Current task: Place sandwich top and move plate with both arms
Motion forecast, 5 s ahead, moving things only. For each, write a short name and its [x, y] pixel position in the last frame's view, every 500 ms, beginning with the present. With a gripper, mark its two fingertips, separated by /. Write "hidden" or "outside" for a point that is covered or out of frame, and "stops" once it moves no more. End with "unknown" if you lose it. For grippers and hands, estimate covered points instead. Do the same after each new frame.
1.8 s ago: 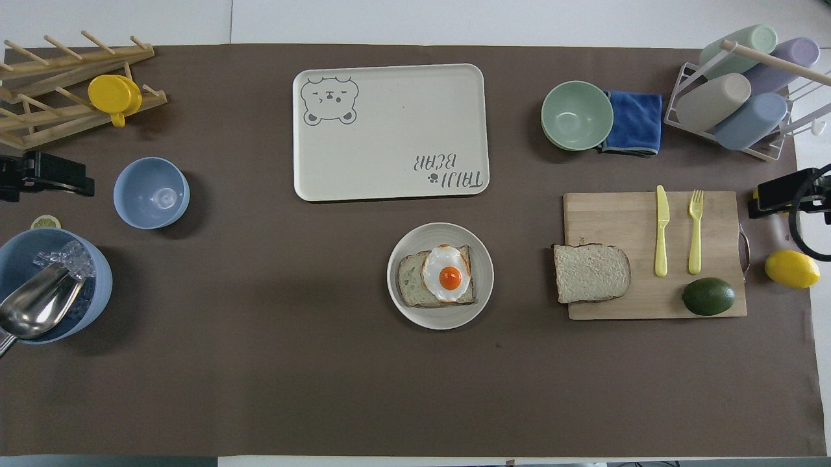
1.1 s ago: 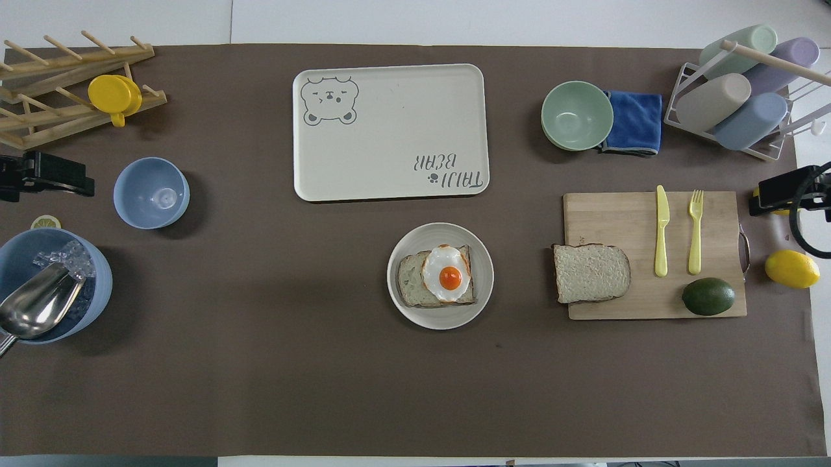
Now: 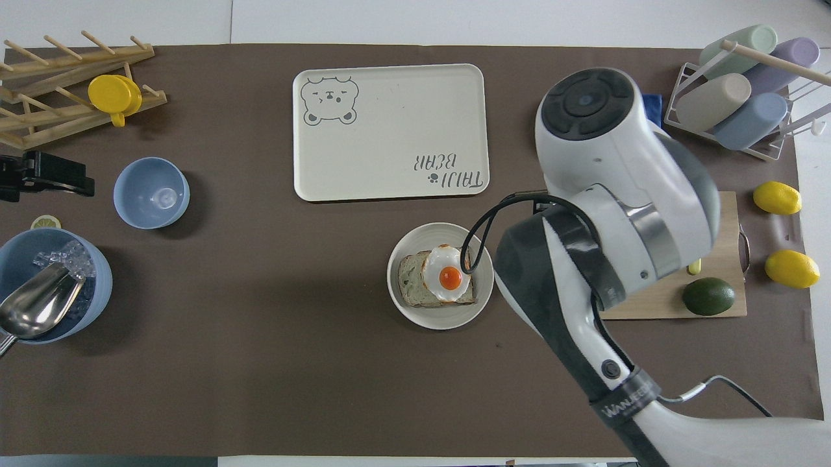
plain bread slice: hidden [591, 272] [591, 272] [591, 272] [591, 272] [592, 272] [586, 266] [511, 256] [448, 275] [440, 271] [438, 265]
robot's left gripper: [84, 186]/[13, 192] [84, 186]/[13, 192] [84, 186]/[13, 192] [84, 186]/[13, 192] [84, 186]/[13, 192] [84, 186]/[13, 192] [86, 186]/[15, 192] [85, 186]/[14, 192] [76, 190]/[6, 198] [62, 191]/outside [61, 193]/outside
robot's right gripper: [592, 238]/[536, 239] [590, 238]/[540, 242] [591, 247]/[543, 252] [582, 261]/[542, 264] [581, 270]/[545, 273] [578, 276]/[553, 279] [568, 270]/[560, 271] [499, 259]/[495, 260] [437, 282]/[433, 283] [433, 270]/[429, 271] [420, 271]/[415, 272]

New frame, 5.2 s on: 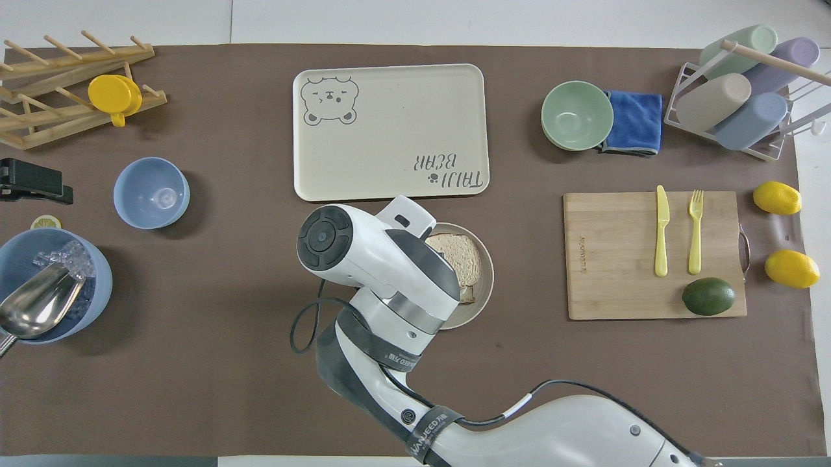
robot's left gripper: [62, 194]/outside [62, 196]/outside [63, 197]/outside [68, 199]/[0, 209] [139, 210]/[80, 222] [266, 223]/[215, 237] [350, 246]/[305, 259] [389, 269]/[345, 277] [392, 278]/[349, 279] [397, 274]/[356, 277] [402, 272]/[369, 274]
robot's right gripper: [421, 268]/[417, 269] [418, 267]/[409, 269] [428, 265]/[398, 268] [499, 216]/[448, 217] [632, 198]/[568, 198] [731, 219]/[656, 221] [761, 218]/[691, 217] [772, 220]/[702, 216] [783, 217]/[713, 212] [787, 218]/[717, 213] [819, 219]/[749, 212]

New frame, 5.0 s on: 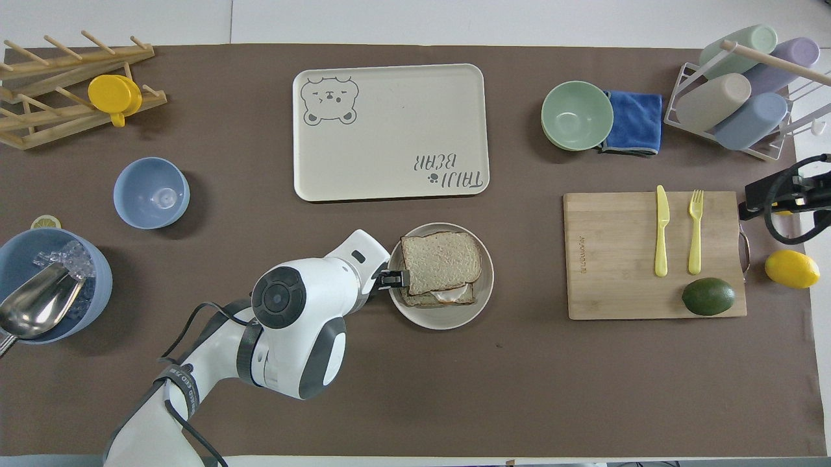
plain bread slice: [440, 262] [440, 262] [440, 261] [439, 258] [426, 230] [395, 157] [391, 116] [389, 101] [387, 109] stops
round white plate: [440, 275] [441, 275] [441, 274] [440, 271] [429, 244] [403, 176] [400, 132] [398, 118] [395, 125] stops
bread slice with fried egg: [438, 276] [436, 276] [435, 276] [434, 274] [424, 247] [397, 180] [394, 137] [392, 123] [391, 130] stops
robot's left gripper: [402, 272]/[368, 275] [400, 269]/[384, 270] [394, 269]/[392, 269] [393, 269]/[391, 269] [376, 236]/[374, 237] [343, 166]/[341, 166] [351, 139]/[350, 140] [348, 132]/[347, 132] [352, 134]/[343, 140] [343, 134]/[304, 152] [273, 118]/[228, 139]
robot's right gripper: [816, 219]/[746, 212] [830, 208]/[761, 204] stops

